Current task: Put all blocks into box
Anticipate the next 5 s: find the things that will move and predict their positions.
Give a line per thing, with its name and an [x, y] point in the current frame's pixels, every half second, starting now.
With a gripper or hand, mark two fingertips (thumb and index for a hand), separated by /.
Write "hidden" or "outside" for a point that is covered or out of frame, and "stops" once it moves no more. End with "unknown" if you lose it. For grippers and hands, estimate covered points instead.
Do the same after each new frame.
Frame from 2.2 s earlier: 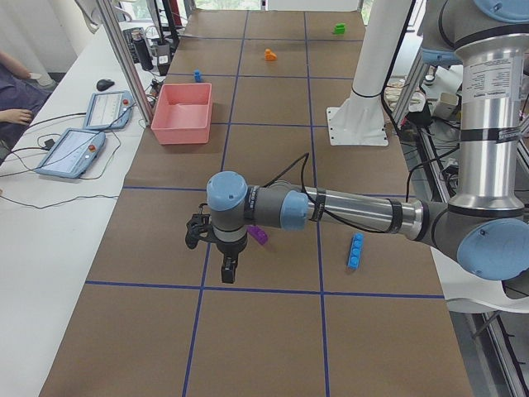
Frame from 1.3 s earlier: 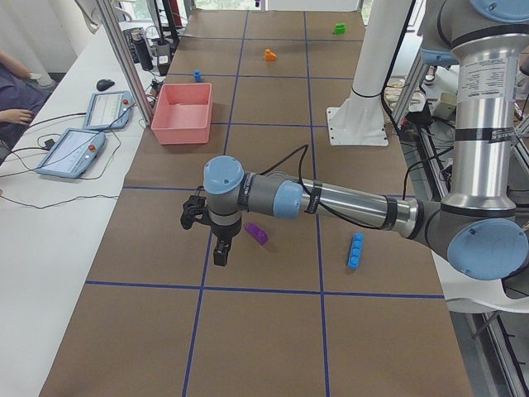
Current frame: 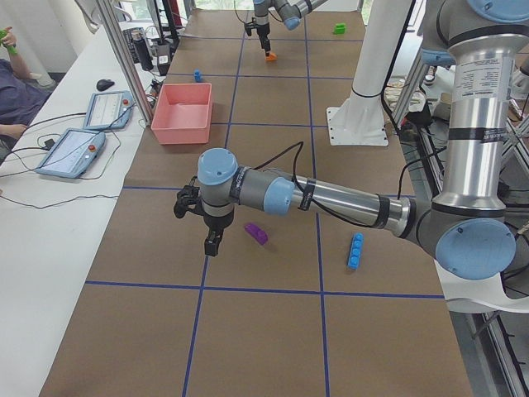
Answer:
orange block: [270, 55] [270, 55] [270, 55] [256, 49] [241, 43] [223, 50] [206, 65] [204, 83] [202, 102] [200, 115] [196, 116]
reacher stick with green handle: [5, 40] [5, 44] [4, 48] [3, 49] [3, 49] [2, 50] [2, 52] [3, 53] [4, 55] [7, 54] [13, 45]
person's left hand: [5, 33]/[8, 28] [4, 35]/[5, 30] [3, 36]/[2, 31] [2, 40]/[1, 35] [2, 43]/[1, 38] [2, 44]/[0, 39] [2, 42]/[0, 38] [2, 44]/[0, 40] [2, 46]/[1, 42] [3, 45]/[2, 41] [7, 36]/[7, 32]
robot's left gripper: [214, 252]/[224, 226] [214, 253]/[224, 226] [214, 252]/[224, 226] [215, 243]/[227, 219] [228, 238]/[243, 217] [242, 234]/[256, 215] [248, 235]/[262, 217] [250, 239]/[263, 222] [251, 240]/[264, 222] [252, 240]/[264, 224] [254, 238]/[260, 231]
robot's right gripper: [268, 57]/[264, 50] [271, 59]/[268, 52] [270, 58]/[269, 56] [264, 48]/[263, 45] [245, 39]/[246, 36] [224, 48]/[226, 45] [204, 63]/[206, 60] [193, 74]/[195, 71] [192, 94]/[194, 90] [198, 103]/[200, 98] [192, 99]/[196, 89]

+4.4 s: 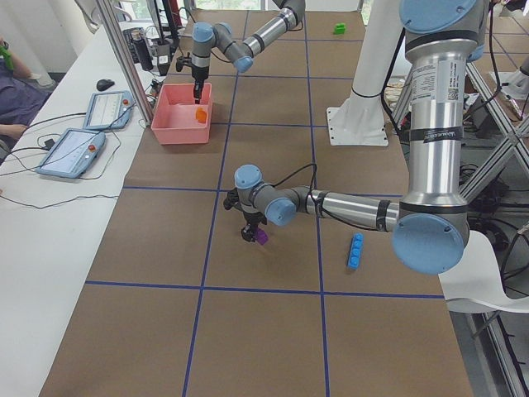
purple block: [256, 233] [256, 226] [255, 219] [253, 209] [236, 171] [211, 134] [191, 116] [172, 102] [162, 96] [163, 96] [170, 109]
reacher stick with green handle: [5, 56] [11, 47] [17, 39] [22, 30] [21, 28] [35, 35] [37, 39] [37, 41] [31, 51] [19, 70] [16, 76]
person's left hand: [2, 47]/[1, 43] [6, 38]/[6, 34] [9, 30]/[11, 26] [12, 22]/[16, 18] [13, 22]/[16, 18] [27, 27]/[31, 24] [28, 28]/[31, 25] [24, 28]/[27, 24] [20, 40]/[22, 38] [17, 68]/[15, 70] [16, 76]/[13, 80]
person's right hand: [25, 128]/[21, 136] [25, 128]/[21, 136] [25, 128]/[21, 136] [25, 128]/[21, 136] [25, 128]/[21, 136] [25, 128]/[21, 136] [25, 128]/[21, 136] [25, 128]/[21, 136] [22, 117]/[20, 125] [15, 91]/[15, 98] [13, 85]/[14, 91]
robot's left gripper: [252, 240]/[264, 223] [254, 238]/[260, 230] [255, 235]/[260, 229] [254, 217]/[259, 210] [241, 180]/[244, 172] [221, 140]/[222, 132] [190, 115]/[191, 107] [170, 102]/[171, 95] [163, 98]/[163, 92] [165, 100]/[166, 94] [170, 104]/[170, 98]
robot's right gripper: [198, 102]/[199, 98] [194, 102]/[198, 93] [185, 84]/[190, 77] [182, 57]/[187, 49] [194, 44]/[195, 35] [201, 54]/[199, 43] [198, 65]/[195, 53] [197, 73]/[195, 61] [199, 82]/[197, 70] [199, 80]/[197, 70] [197, 77]/[197, 73]

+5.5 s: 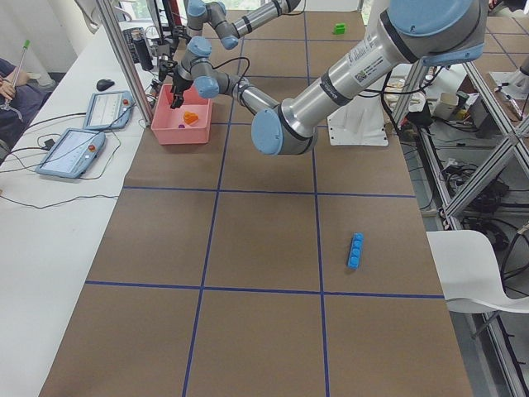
robot's left gripper: [173, 108]/[173, 92] [178, 105]/[178, 89] [184, 119]/[188, 105] [211, 161]/[216, 146] [242, 196]/[248, 179] [275, 235]/[277, 214] [305, 257]/[303, 234] [321, 256]/[311, 233] [331, 247]/[316, 229] [339, 246]/[324, 229] [346, 251]/[328, 235]
robot's right gripper: [191, 67]/[191, 64] [181, 62]/[182, 59] [181, 77]/[182, 73] [186, 93]/[187, 89] [186, 95]/[187, 87] [186, 85]/[188, 76] [197, 75]/[200, 67] [205, 70]/[207, 62] [221, 49]/[222, 43] [235, 39]/[234, 31] [240, 36]/[240, 29]

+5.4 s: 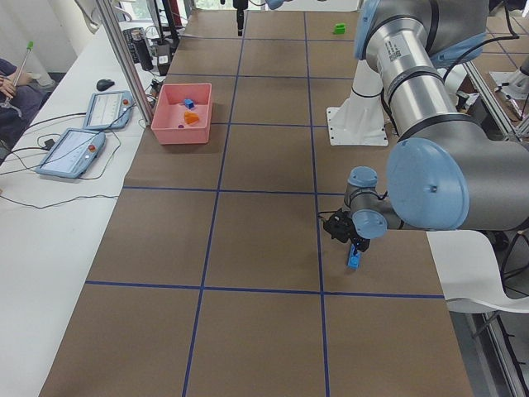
long blue block: [355, 251] [355, 251] [355, 251] [355, 251] [356, 251] [356, 246] [354, 232] [339, 200] [323, 166] hidden hidden
reacher stick with green handle: [18, 76] [21, 78] [23, 80] [25, 82] [26, 83] [26, 83] [26, 83] [28, 85] stops
robot's left gripper: [353, 253]/[333, 238] [359, 255]/[339, 240] [361, 259]/[342, 246] [363, 260]/[346, 248] [362, 259]/[347, 249] [357, 256]/[349, 251] [354, 231]/[346, 227] [345, 195]/[337, 191] [326, 162]/[319, 157] [314, 147]/[307, 142] [295, 133]/[288, 128]
robot's right gripper: [241, 36]/[241, 29] [241, 37]/[241, 29] [242, 37]/[241, 29] [243, 36]/[242, 29] [243, 36]/[242, 29] [245, 36]/[244, 28] [250, 34]/[249, 27] [254, 35]/[252, 27] [261, 30]/[259, 21] [285, 23]/[282, 15] [305, 21]/[302, 13]

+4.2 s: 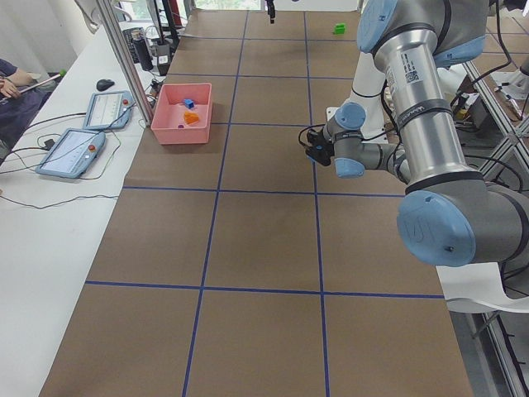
long blue block: [317, 151] hidden hidden [262, 106] [257, 103] [252, 100] [248, 97] [245, 96] [234, 94] [203, 94] [185, 104]
robot's left gripper: [321, 155]/[314, 150] [307, 141]/[300, 136] [285, 126]/[279, 120] [266, 110]/[260, 104] [256, 101]/[250, 95] [252, 99]/[246, 93] [251, 99]/[245, 94] [251, 100]/[245, 94] [236, 97]/[230, 91] [210, 95]/[205, 89] [183, 106]/[177, 101]
robot's right gripper: [270, 26]/[268, 18] [295, 22]/[292, 14] [313, 19]/[309, 12] [328, 17]/[323, 10] [334, 18]/[329, 12] [336, 20]/[331, 16] [336, 22]/[332, 18] [334, 25]/[330, 21] stops

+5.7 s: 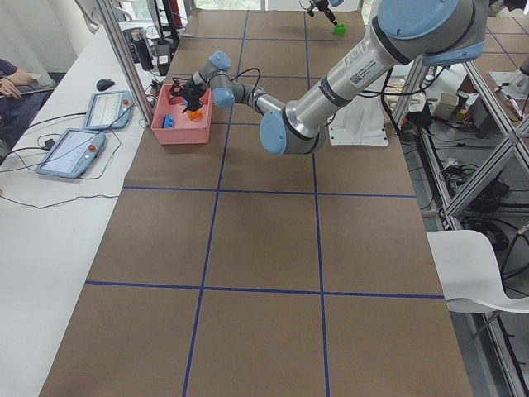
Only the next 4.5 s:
robot's left gripper: [184, 111]/[170, 98] [185, 110]/[170, 96] [186, 110]/[170, 96] [187, 108]/[172, 94] [190, 106]/[175, 92] [190, 104]/[175, 90] [192, 100]/[177, 86] [192, 99]/[177, 84] stops
robot's right gripper: [337, 27]/[335, 24] [336, 28]/[334, 25] [334, 33]/[330, 28] [337, 32]/[333, 26] [338, 33]/[334, 28] [339, 34]/[335, 28] [340, 33]/[337, 28] [342, 30]/[340, 27] [346, 21]/[344, 19] [334, 24]/[333, 21]

